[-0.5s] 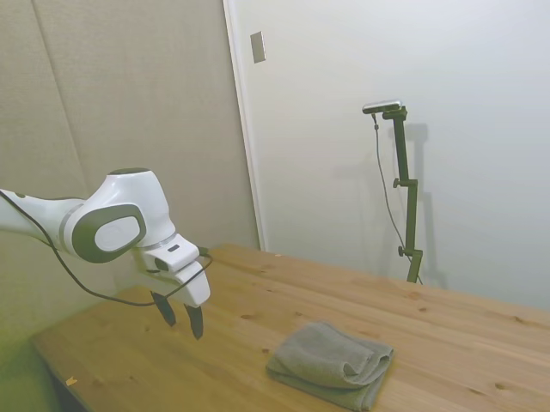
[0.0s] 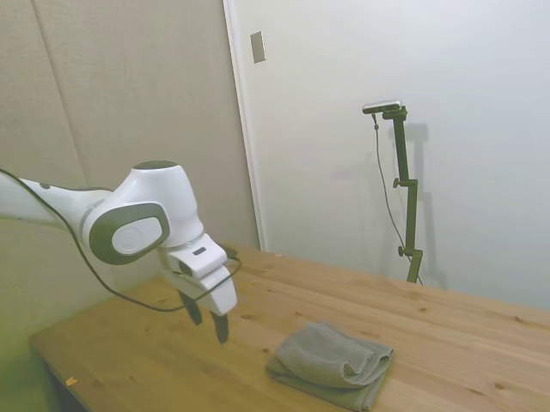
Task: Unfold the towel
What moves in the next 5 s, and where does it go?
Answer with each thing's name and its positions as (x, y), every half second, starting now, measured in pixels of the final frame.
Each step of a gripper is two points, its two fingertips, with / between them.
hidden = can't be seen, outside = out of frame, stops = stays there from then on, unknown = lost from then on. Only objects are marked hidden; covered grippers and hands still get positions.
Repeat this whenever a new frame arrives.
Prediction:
gray towel: (331, 365) (331, 365) (331, 365) (331, 365) (331, 365) (331, 365) (329, 364) (321, 358) (306, 349) (294, 350) (294, 354)
gripper: (223, 338)/(200, 321) (306, 368)/(278, 339) (349, 393)/(318, 356) (359, 397)/(327, 359) (360, 396)/(327, 360) (354, 392)/(334, 370) (339, 360)/(334, 356) (286, 313)/(286, 313) (261, 308)/(261, 308) (226, 310)/(226, 310) (233, 321)/(231, 320)

